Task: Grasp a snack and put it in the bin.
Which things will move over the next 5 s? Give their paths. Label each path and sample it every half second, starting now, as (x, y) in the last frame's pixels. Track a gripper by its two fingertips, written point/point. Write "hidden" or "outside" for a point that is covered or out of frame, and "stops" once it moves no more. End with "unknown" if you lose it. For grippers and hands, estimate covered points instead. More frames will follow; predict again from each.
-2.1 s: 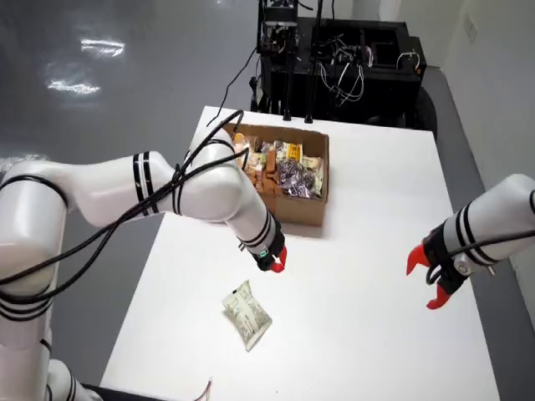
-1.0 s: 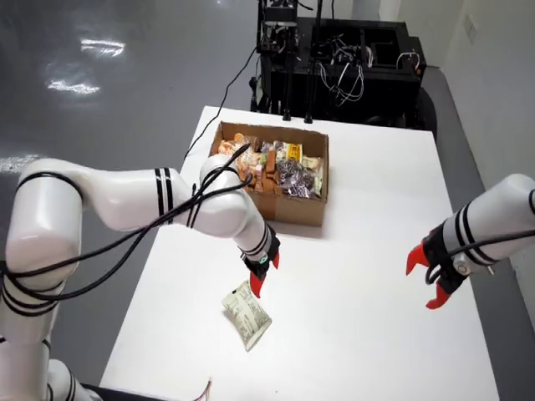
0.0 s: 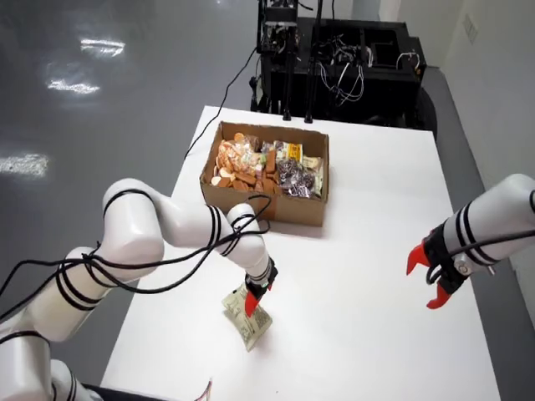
cream snack packet: (247, 315) (247, 315) (247, 316) (252, 314) (261, 291) (278, 234) (290, 193) (289, 187) (288, 182) stops
left gripper: (249, 317)/(270, 291) (237, 317)/(257, 290) (238, 330)/(258, 304) (245, 326)/(258, 309) (260, 299)/(264, 292) (278, 241)/(281, 235) (289, 193)/(293, 183) (287, 172)/(291, 154) (285, 150)/(290, 125) (294, 178)/(296, 173) (292, 220)/(294, 217)

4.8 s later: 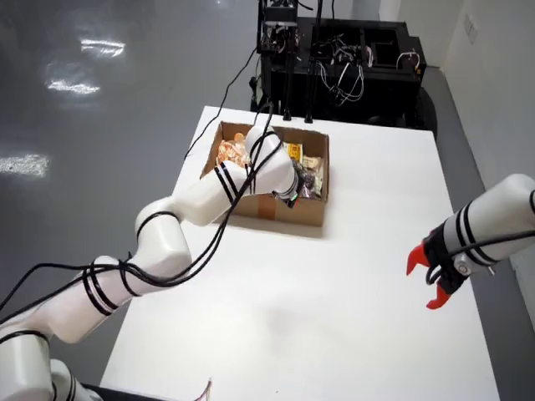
left gripper: (294, 202)/(297, 199) (288, 247)/(291, 244) (313, 282)/(316, 278) (339, 302)/(342, 298) (361, 264)/(363, 261) (351, 238)/(353, 235) (362, 261)/(364, 258) (371, 282)/(373, 278) (362, 262)/(364, 259) (354, 242)/(355, 239) (355, 246)/(357, 243)

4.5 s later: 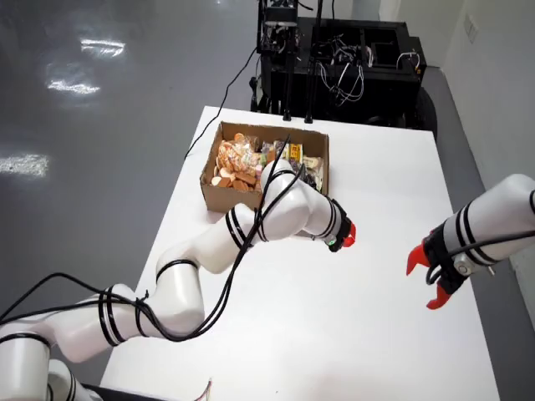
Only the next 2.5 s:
left gripper: (354, 242)/(355, 239) (355, 246)/(357, 243) (357, 251)/(359, 247) (357, 251)/(359, 247) (359, 255)/(361, 251) (366, 269)/(367, 265)

